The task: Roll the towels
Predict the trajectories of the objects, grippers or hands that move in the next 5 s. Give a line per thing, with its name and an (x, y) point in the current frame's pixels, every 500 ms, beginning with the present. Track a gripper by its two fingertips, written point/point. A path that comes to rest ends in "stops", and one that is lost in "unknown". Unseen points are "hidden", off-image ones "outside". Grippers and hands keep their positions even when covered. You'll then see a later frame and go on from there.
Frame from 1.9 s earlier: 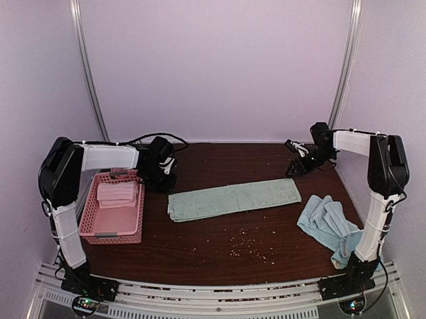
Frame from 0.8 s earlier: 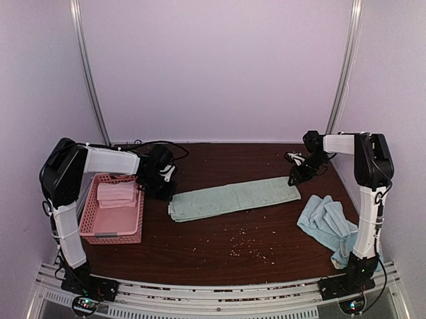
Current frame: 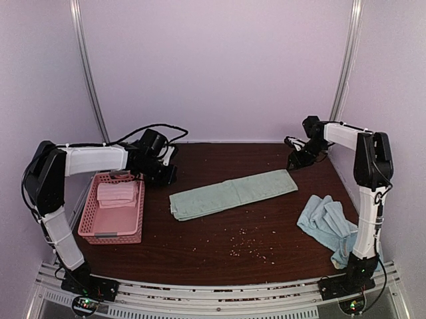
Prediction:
light green towel: (233, 194) (233, 194) (233, 194) (233, 194) (233, 194) (249, 187) (250, 186) (242, 188) (235, 192) (233, 194) (230, 194)
robot's left gripper: (175, 180)/(176, 181) (175, 188)/(177, 188) (175, 190)/(178, 191) (174, 190)/(177, 191) (172, 189)/(175, 190) (171, 189)/(174, 190) (176, 195)/(179, 195) (183, 202)/(185, 203) (187, 203)/(189, 204) (188, 205)/(190, 205) (190, 206)/(192, 207)
robot's right gripper: (288, 170)/(296, 168) (289, 177)/(296, 175) (285, 184)/(293, 181) (286, 182)/(293, 179) (286, 180)/(293, 178) (299, 172)/(299, 172) (294, 160)/(294, 160) (262, 165)/(262, 165) (240, 175)/(241, 175) (223, 187)/(223, 187) (216, 188)/(216, 188)

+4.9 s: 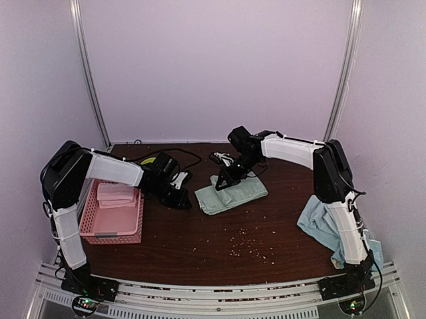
light green towel: (231, 194) (227, 195) (226, 195) (224, 195) (224, 197) (223, 197) (224, 197) (225, 198) (226, 199) (227, 201) (228, 203)
robot's left gripper: (189, 207)/(191, 207) (192, 207)/(194, 207) (193, 207)/(194, 207) (195, 207)/(196, 207) (194, 207)/(196, 207) (185, 204)/(187, 204) (198, 179)/(200, 179) (200, 205)/(202, 205) (196, 191)/(197, 191) (205, 174)/(207, 174) (215, 186)/(217, 187)
robot's right gripper: (218, 189)/(218, 189) (213, 190)/(214, 190) (212, 190)/(212, 190) (204, 191)/(204, 191) (202, 199)/(203, 199) (201, 201)/(207, 201) (234, 169)/(239, 169) (240, 182)/(244, 181) (250, 201)/(254, 199) (246, 180)/(250, 178) (256, 205)/(260, 202)

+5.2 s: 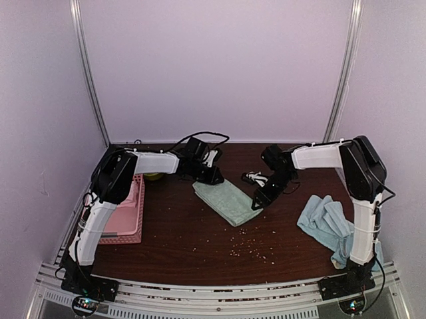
robot's left gripper: (221, 181)/(223, 181) (220, 169)/(223, 169) (220, 216)/(220, 216) (214, 220)/(214, 220) (206, 202)/(214, 209) (213, 201)/(219, 215) (212, 184)/(224, 210) (224, 220)/(225, 234) (223, 226)/(224, 240) (223, 225)/(223, 237) (226, 225)/(227, 234)
robot's right gripper: (254, 210)/(257, 207) (253, 211)/(256, 209) (251, 157)/(255, 154) (225, 180)/(228, 179) (227, 193)/(231, 193) (229, 161)/(234, 160) (267, 149)/(282, 143) (264, 181)/(271, 178) stops

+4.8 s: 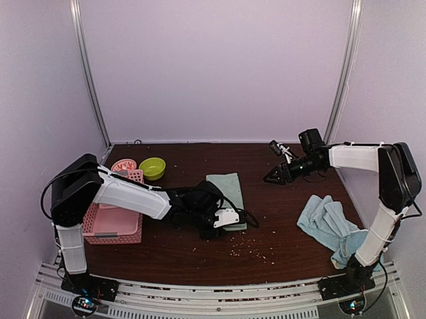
light green towel: (226, 202) (226, 202) (235, 205) (234, 206) (234, 207) (234, 207) (232, 209) (232, 216) stops
robot's left gripper: (225, 223)/(226, 234) (228, 226)/(228, 231) (244, 225)/(245, 225) (239, 230)/(239, 231) (237, 230)/(237, 231) (237, 230)/(237, 230) (237, 231)/(237, 231) (213, 202)/(217, 206) (211, 202)/(215, 212) (238, 231)/(238, 244) (231, 238)/(230, 246)
robot's right gripper: (264, 179)/(269, 176) (264, 171)/(269, 167) (285, 157)/(287, 148) (272, 225)/(270, 213) (247, 233)/(245, 218) (245, 236)/(244, 224) (243, 233)/(243, 232) (240, 245)/(240, 245) stops

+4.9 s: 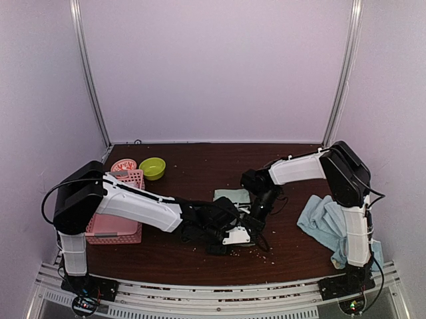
light green towel: (234, 218) (235, 219) (234, 219) (230, 218) (228, 219) (229, 220) (230, 221) (231, 225) (232, 229) stops
robot's left gripper: (231, 238)/(230, 248) (231, 242)/(231, 246) (231, 246)/(231, 249) (229, 242)/(229, 244) (230, 243)/(230, 244) (233, 246)/(234, 247) (233, 246)/(234, 247) (233, 246)/(234, 247) (217, 233)/(223, 240) (185, 202)/(197, 210) (209, 191)/(217, 207)
robot's right gripper: (242, 243)/(242, 243) (247, 239)/(247, 236) (245, 211)/(246, 209) (230, 200)/(233, 197) (274, 136)/(274, 130) (264, 234)/(260, 223) (249, 245)/(246, 232) (245, 250)/(242, 239) (244, 247)/(244, 246) (243, 254)/(243, 253) (243, 253)/(243, 252)

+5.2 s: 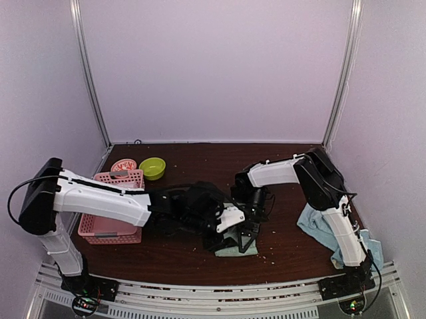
light green towel: (235, 229) (235, 229) (236, 230) (237, 232) (238, 231) (238, 231) (238, 231) (237, 231) (236, 235) (237, 243) (237, 243)
robot's left gripper: (231, 226)/(236, 244) (232, 248)/(233, 259) (233, 254)/(233, 255) (235, 258)/(235, 259) (239, 254)/(240, 254) (239, 253)/(239, 253) (239, 253)/(239, 253) (239, 253)/(239, 253) (211, 216)/(217, 223) (219, 190)/(225, 209) (233, 258)/(230, 275)
robot's right gripper: (243, 252)/(243, 252) (243, 252)/(243, 252) (243, 248)/(243, 246) (247, 219)/(249, 217) (258, 157)/(262, 153) (266, 237)/(262, 224) (254, 252)/(250, 237) (250, 255)/(247, 249) (244, 264)/(243, 262) stops

